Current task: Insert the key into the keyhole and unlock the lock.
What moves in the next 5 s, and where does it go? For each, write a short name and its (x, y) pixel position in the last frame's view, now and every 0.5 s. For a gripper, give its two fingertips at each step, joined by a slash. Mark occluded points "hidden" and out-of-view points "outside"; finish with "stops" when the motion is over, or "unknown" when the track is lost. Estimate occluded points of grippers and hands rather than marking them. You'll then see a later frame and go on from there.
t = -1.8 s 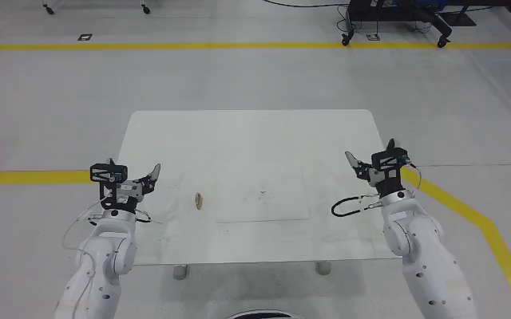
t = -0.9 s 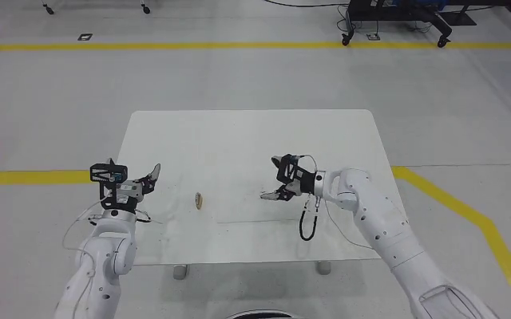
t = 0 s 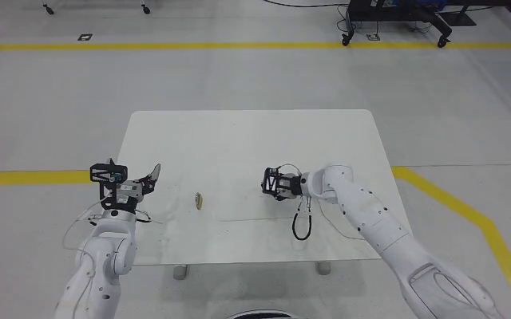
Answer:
small silver key: (263, 191) (259, 180) (255, 170) (252, 160) (223, 164) (216, 165) (215, 165) (214, 167) (215, 171) (218, 166) (251, 153)
robot's left gripper: (111, 161)/(164, 167) (111, 161)/(164, 167) (118, 161)/(170, 168) (198, 170)/(205, 173) (206, 166)/(207, 168) (214, 166)/(216, 167) (214, 165)/(215, 165) (211, 164)/(212, 164) (213, 167)/(213, 168) (212, 168)/(213, 168) (182, 176)/(205, 201)
robot's right gripper: (262, 189)/(262, 189) (272, 160)/(272, 160) (273, 159)/(274, 158) (252, 159)/(252, 159) (225, 162)/(225, 162) (215, 166)/(215, 166) (216, 165)/(216, 165) (214, 173)/(216, 164) (215, 173)/(216, 167) (216, 171)/(216, 171) (275, 145)/(275, 144)

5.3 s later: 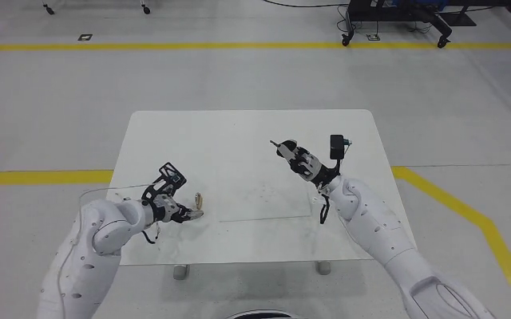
small silver key: (275, 144) (275, 144) (275, 144) (275, 144) (279, 142) (282, 140) (301, 139) (291, 138) (277, 159) (274, 156) (272, 153)
brass padlock: (199, 201) (198, 201) (199, 199) (202, 193) (214, 185) (225, 177) (243, 161) (241, 161) (243, 160) (243, 157) (243, 154)
robot's left gripper: (176, 187)/(204, 217) (194, 196)/(207, 209) (199, 197)/(200, 197) (203, 187)/(203, 187) (207, 189)/(207, 189) (228, 175)/(228, 175) (246, 159)/(246, 159) (244, 160)/(244, 160) (246, 159)/(246, 159) (245, 145)/(245, 145) (246, 144)/(246, 144)
robot's right gripper: (278, 145)/(278, 145) (278, 145)/(278, 145) (278, 145)/(278, 145) (278, 145)/(278, 145) (278, 145)/(278, 145) (285, 142)/(285, 141) (304, 141)/(304, 140) (293, 139)/(293, 139) (278, 161)/(278, 161) (273, 150)/(273, 149) (273, 153)/(273, 153)

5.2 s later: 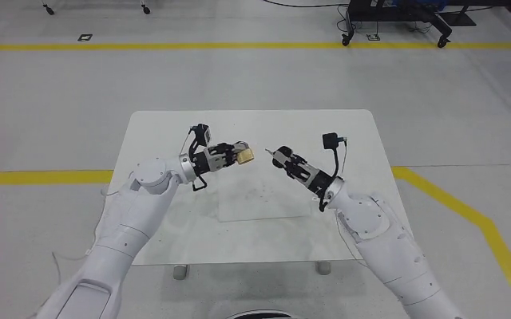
small silver key: (271, 152) (272, 150) (263, 153) (257, 154) (254, 154) (253, 153) (251, 152) (250, 150) (251, 151) stops
robot's left gripper: (249, 147)/(249, 147) (244, 148)/(244, 148) (244, 143)/(244, 143) (243, 138)/(243, 138) (242, 137)/(242, 137) (243, 138)/(243, 137) (245, 139)/(245, 139) stops
robot's right gripper: (273, 152)/(273, 152) (274, 149)/(274, 149) (267, 154)/(267, 155) (258, 150)/(258, 150) (254, 154)/(254, 154) (254, 153)/(254, 153) (250, 154)/(250, 155) (249, 150)/(251, 153) (251, 152)/(255, 156) (250, 151)/(250, 156) (254, 153)/(254, 153)

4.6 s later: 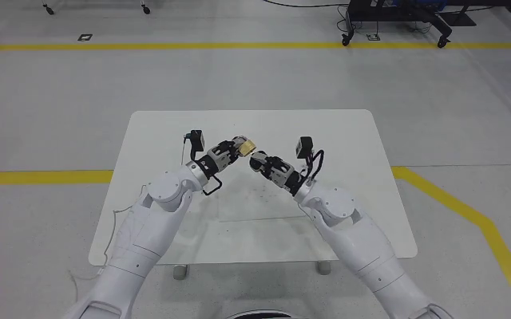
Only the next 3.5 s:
small silver key: (252, 152) (254, 153) (256, 154) (256, 157) (254, 160) (259, 180) (264, 179) (264, 178)
brass padlock: (245, 146) (247, 146) (248, 147) (248, 148) (247, 150) (255, 169) (260, 170) (260, 169)
robot's left gripper: (246, 139)/(246, 139) (249, 140)/(249, 140) (251, 140)/(251, 140) (252, 142)/(252, 141) (249, 140)/(249, 140) (259, 158)/(259, 158) (253, 173)/(269, 163) (230, 148)/(244, 131)
robot's right gripper: (251, 153)/(251, 154) (255, 153)/(255, 153) (254, 153)/(254, 153) (258, 153)/(258, 153) (270, 142)/(254, 162) (320, 130)/(291, 157) (327, 134)/(309, 156) (334, 133)/(318, 151)

